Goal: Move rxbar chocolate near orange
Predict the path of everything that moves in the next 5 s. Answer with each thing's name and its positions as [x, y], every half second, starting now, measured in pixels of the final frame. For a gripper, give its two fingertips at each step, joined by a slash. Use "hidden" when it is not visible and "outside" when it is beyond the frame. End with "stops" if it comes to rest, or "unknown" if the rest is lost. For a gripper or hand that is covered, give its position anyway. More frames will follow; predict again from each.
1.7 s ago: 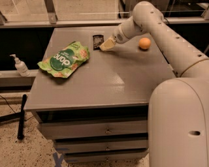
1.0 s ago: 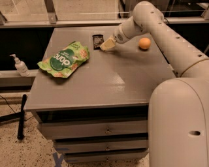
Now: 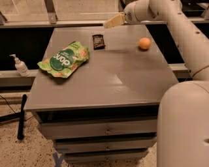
black rxbar chocolate bar: [99, 42] [99, 42] [99, 42] [99, 42] [99, 42] [99, 42] [99, 42] [95, 42] [96, 41] [103, 38] [112, 34]
robot gripper: [104, 26]/[106, 23] [102, 33]/[104, 31] [100, 40]/[102, 38] [98, 45]/[100, 41] [95, 47]/[98, 43] [93, 48]/[97, 44] [94, 47]/[97, 42] [97, 44]/[99, 41] [100, 41]/[102, 39] [106, 37]/[107, 35] [115, 32]/[116, 30]

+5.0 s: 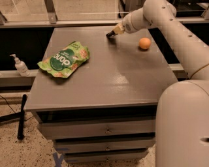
black rxbar chocolate bar: [112, 34] [118, 34] [124, 33] [127, 35] [128, 36] [128, 39] [127, 41] stops
robot gripper: [115, 32]/[116, 30] [120, 31]/[121, 30] [126, 31]/[127, 29] [128, 32]/[129, 30] [129, 33]/[131, 32] [127, 36]/[129, 33] [123, 40]/[125, 36] [123, 40]/[126, 36] [130, 34]/[132, 31] [139, 28]/[141, 26] [152, 29]/[153, 26]

